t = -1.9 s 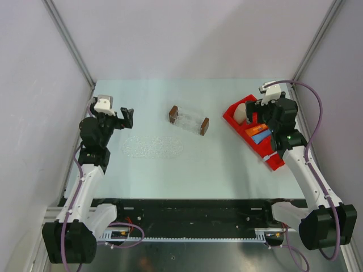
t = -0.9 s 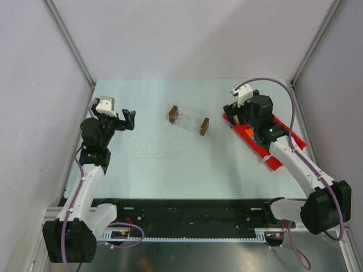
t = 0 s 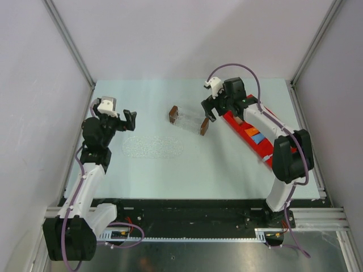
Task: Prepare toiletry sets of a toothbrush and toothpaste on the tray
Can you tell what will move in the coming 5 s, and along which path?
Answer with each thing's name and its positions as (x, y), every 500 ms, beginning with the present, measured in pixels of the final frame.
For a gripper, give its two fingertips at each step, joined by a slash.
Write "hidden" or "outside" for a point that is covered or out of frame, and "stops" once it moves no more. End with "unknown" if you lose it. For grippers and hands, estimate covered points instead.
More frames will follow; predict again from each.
clear holder with brown wooden ends: (189, 120) (189, 120) (189, 120) (189, 120) (189, 121) (182, 125) (175, 131) (166, 138) (155, 139) (148, 145) (147, 146)
robot's left gripper: (115, 109)/(135, 112) (116, 109)/(136, 113) (117, 109)/(136, 113) (117, 109)/(136, 113) (117, 109)/(136, 113) (115, 109)/(135, 113) (112, 109)/(132, 112) (105, 111)/(125, 112) (98, 114)/(118, 113) (94, 114)/(115, 112) (95, 113)/(116, 112)
robot's right gripper: (207, 115)/(219, 104) (198, 120)/(208, 108) (193, 128)/(201, 115) (192, 128)/(200, 115) (192, 129)/(199, 118) (190, 131)/(195, 120) (183, 135)/(187, 123) (172, 144)/(175, 131) (163, 145)/(165, 131) (154, 151)/(155, 137) (153, 150)/(153, 137)

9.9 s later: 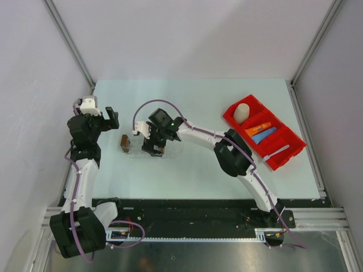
beige cup: (242, 113) (242, 113) (242, 113) (242, 113) (242, 113) (242, 113) (242, 113) (242, 113) (242, 113) (242, 106) (227, 96)
robot's left gripper: (96, 113)/(116, 113) (96, 113)/(116, 113) (96, 113)/(116, 113) (97, 113)/(117, 113) (98, 113)/(117, 113) (98, 114)/(118, 113) (98, 114)/(118, 113) (98, 114)/(118, 113) (98, 114)/(118, 113) (103, 113)/(122, 114) (125, 106)/(142, 114)
robot's right gripper: (152, 156)/(154, 139) (151, 152)/(154, 136) (152, 140)/(156, 123) (194, 102)/(207, 90) (225, 100)/(241, 92) (234, 113)/(250, 106) (236, 112)/(250, 106) (236, 114)/(249, 108) (237, 114)/(248, 109) (239, 104)/(250, 99) (228, 89)/(238, 86)

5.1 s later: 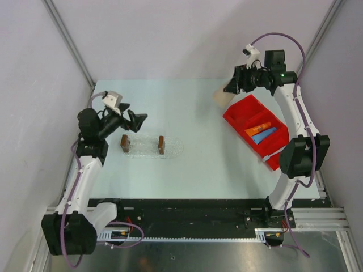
beige cup: (225, 95) (211, 92) (210, 92) (206, 94) (204, 95) (203, 98) (199, 102) (189, 108) (180, 114) (174, 123) (173, 129)
robot's left gripper: (131, 105)/(147, 114) (161, 98)/(174, 112) (175, 90)/(188, 104) (188, 90)/(199, 102) (194, 95)/(199, 100) (195, 97)/(195, 98) (191, 99)/(191, 99) (183, 105)/(183, 105) (170, 112)/(171, 112) (167, 117)/(167, 118) (168, 125)/(168, 125)
robot's right gripper: (226, 90)/(235, 87) (217, 85)/(217, 87) (218, 84)/(215, 87) (210, 88)/(209, 90) (209, 89)/(208, 91) (209, 91)/(208, 94) (207, 95)/(207, 96) (210, 96)/(211, 96) (214, 100)/(219, 98) (214, 105)/(221, 103) (216, 107)/(223, 104)

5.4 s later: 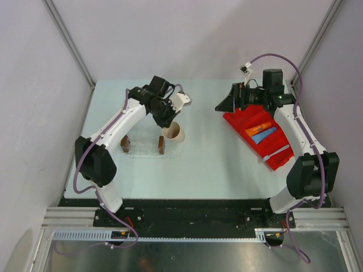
beige cup: (174, 133) (173, 135) (173, 138) (172, 140) stops
robot's left gripper: (169, 126)/(169, 126) (170, 128)/(170, 129) (169, 132)/(169, 132) (169, 133)/(169, 133) (169, 135)/(169, 135) (169, 135)/(169, 135) (169, 135)/(169, 135) (168, 133)/(170, 136) (167, 130)/(172, 138) (167, 123)/(174, 135) (166, 113)/(174, 127)
robot's right gripper: (216, 108)/(224, 105) (216, 109)/(224, 106) (216, 110)/(224, 108) (216, 111)/(224, 109) (216, 112)/(224, 110) (217, 112)/(224, 110) (217, 112)/(225, 110) (217, 112)/(225, 110) (217, 113)/(225, 110) (220, 111)/(230, 109) (235, 113)/(251, 109)

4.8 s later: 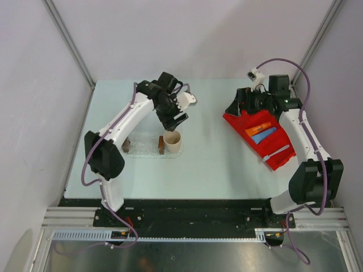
red divided bin: (264, 133) (264, 133) (264, 133) (264, 133) (264, 133) (264, 133) (264, 133) (264, 133) (263, 131) (261, 126) (258, 122)
orange toothpaste tube: (258, 129) (258, 129) (258, 129) (258, 129) (258, 129) (258, 129) (258, 129) (258, 129) (258, 127) (255, 123) (251, 121)
blue toothpaste tube: (264, 135) (264, 135) (264, 135) (264, 135) (264, 135) (264, 135) (264, 135) (264, 135) (263, 134) (261, 129) (259, 126)
robot's right gripper: (226, 111)/(239, 108) (243, 116)/(261, 111) (255, 129)/(270, 122) (254, 133)/(268, 128) (251, 132)/(265, 129) (248, 130)/(261, 130) (244, 121)/(258, 122) (244, 120)/(258, 122) (241, 123)/(254, 124) (241, 122)/(251, 122) (236, 123)/(243, 122)

